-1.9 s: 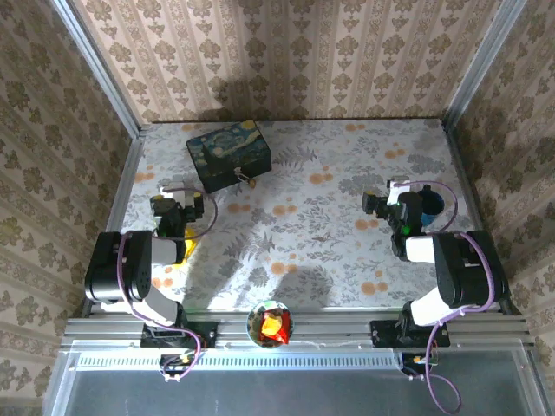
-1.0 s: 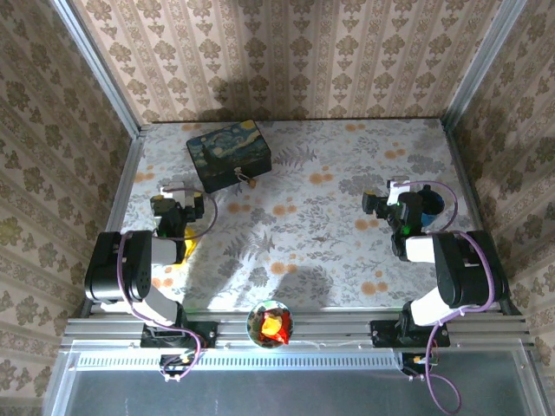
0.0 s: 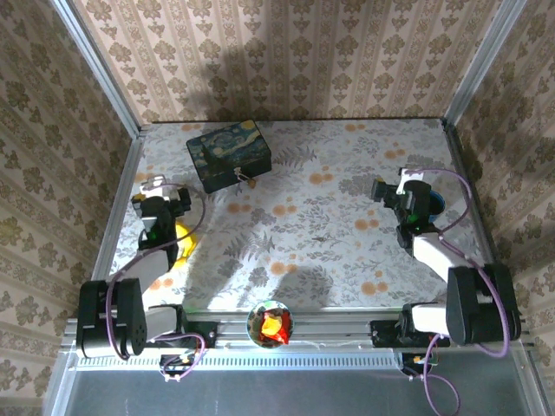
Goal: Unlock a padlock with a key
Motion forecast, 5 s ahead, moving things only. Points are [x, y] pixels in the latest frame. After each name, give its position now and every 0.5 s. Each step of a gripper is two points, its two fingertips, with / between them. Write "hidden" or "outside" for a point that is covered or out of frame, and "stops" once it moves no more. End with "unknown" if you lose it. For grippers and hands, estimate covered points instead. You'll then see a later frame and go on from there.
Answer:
left gripper: [139, 196]/[184, 187] [155, 191]/[202, 182] [168, 191]/[214, 183] [171, 192]/[217, 184] [172, 192]/[217, 185] [172, 192]/[218, 185] [172, 192]/[218, 186] [172, 192]/[218, 186] [174, 191]/[219, 185] [180, 182]/[221, 181] [186, 173]/[223, 177]
right gripper: [378, 179]/[420, 186] [364, 212]/[399, 201] [336, 232]/[364, 215] [319, 236]/[339, 220] [315, 241]/[332, 227] [313, 242]/[329, 230] [313, 242]/[326, 233] [315, 242]/[323, 236] [316, 239]/[320, 236] [314, 230]/[317, 227] [312, 221]/[314, 218]

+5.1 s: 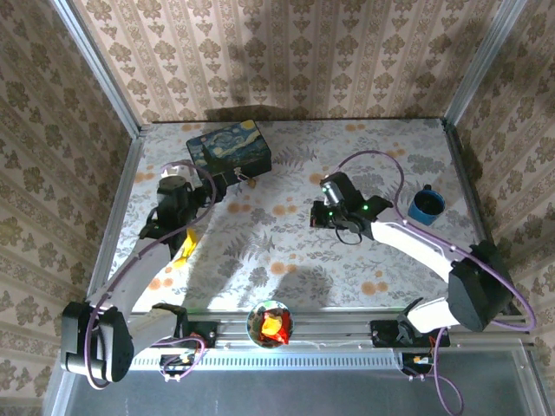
small silver key: hidden hidden hidden [305, 192] [301, 188] [301, 189] [298, 191] [290, 196] [288, 203] [286, 211] [285, 215]
left gripper: [187, 171]/[224, 176] [217, 174]/[246, 181] [251, 182]/[272, 193] [272, 189]/[287, 210] [295, 182]/[302, 199] [303, 184]/[305, 194] [299, 188]/[301, 192] [290, 193]/[291, 197] [287, 202]/[288, 206] [285, 211]/[285, 215] [280, 213]/[282, 221]
right gripper: [311, 219]/[314, 216] [306, 205]/[306, 201] [303, 201]/[304, 198] [305, 192]/[305, 189] [302, 187]/[303, 184] [302, 187]/[303, 185] [306, 190]/[307, 187] [317, 198]/[318, 192] [305, 206]/[306, 200] [293, 213]/[295, 208] [285, 217]/[287, 212]

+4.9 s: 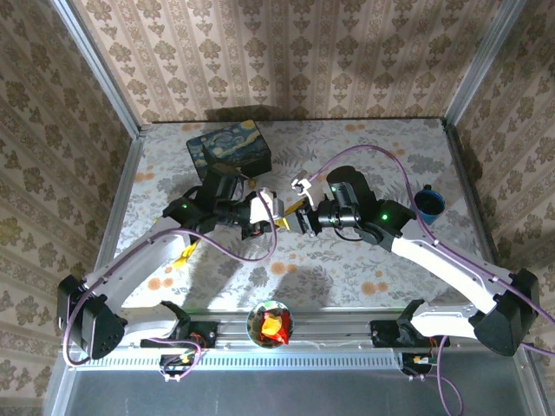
small silver key: [284, 217] [293, 207] [296, 195] [296, 187] [297, 183] [298, 179] [298, 179] [297, 179] [292, 187] [286, 203] [286, 206]
left gripper: [283, 218]/[283, 222] [270, 196]/[278, 217] [263, 179]/[277, 202] [270, 174]/[282, 191] [282, 175]/[289, 186] [295, 176]/[297, 180] [295, 176]/[297, 180] [293, 175]/[294, 179] [288, 182]/[288, 186] [284, 199]/[284, 202] [284, 203]/[284, 206]
right gripper: [284, 219]/[285, 214] [292, 208]/[293, 205] [298, 196]/[299, 193] [300, 188]/[301, 185] [301, 184]/[302, 181] [302, 179]/[303, 177] [302, 179]/[303, 177] [303, 182]/[304, 179] [302, 189]/[305, 183] [292, 203]/[295, 195] [286, 208]/[288, 201]

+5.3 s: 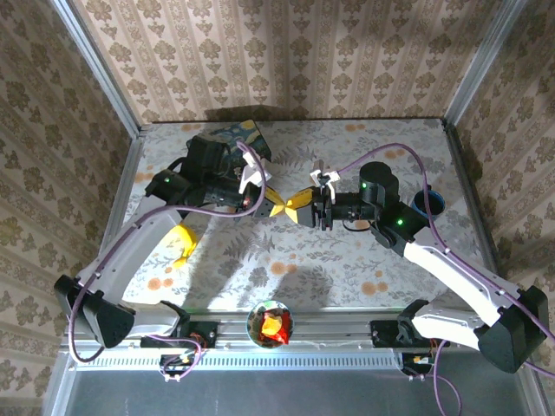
small silver key: [285, 207] [285, 207] [285, 205] [292, 197] [312, 196] [323, 200] [322, 201] [320, 200] stops
left gripper: [284, 204]/[284, 207] [284, 204]/[284, 207] [283, 201]/[283, 204] [251, 175]/[270, 181] [236, 167]/[266, 177] [241, 175]/[266, 181] [242, 179]/[262, 178] [242, 182]/[259, 177] [245, 184]/[256, 180] stops
right gripper: [285, 209]/[286, 204] [285, 208]/[286, 205] [285, 206]/[286, 204] [293, 200]/[295, 198] [312, 199]/[314, 197] [322, 203]/[324, 201] [322, 204]/[323, 202] [319, 204]/[321, 201] stops

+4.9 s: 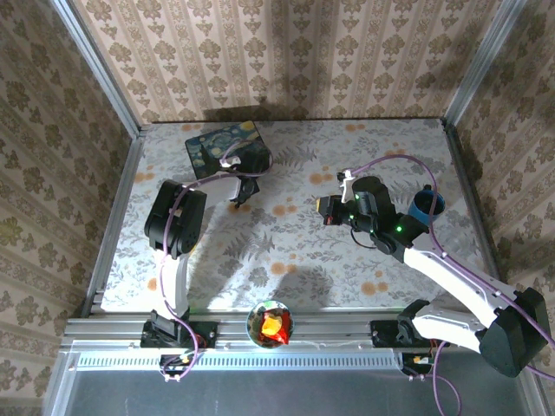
small silver key: [317, 200] [320, 208] [324, 227] [318, 239] [310, 239] [304, 236] [297, 231] [294, 228] stops
Starry Night tin box: [228, 156] [236, 161] [252, 175] [258, 185] [260, 184] stops
left gripper: [246, 185]/[254, 181] [256, 190]/[264, 187] [273, 207]/[281, 203] [276, 220]/[284, 215] [280, 220]/[288, 215] [284, 219]/[291, 214] stops
right gripper: [317, 204]/[318, 201] [320, 211]/[321, 209] [324, 230]/[325, 227] [318, 242]/[320, 239] [310, 243]/[312, 240] [305, 239]/[306, 237] [298, 234]/[300, 231] stops

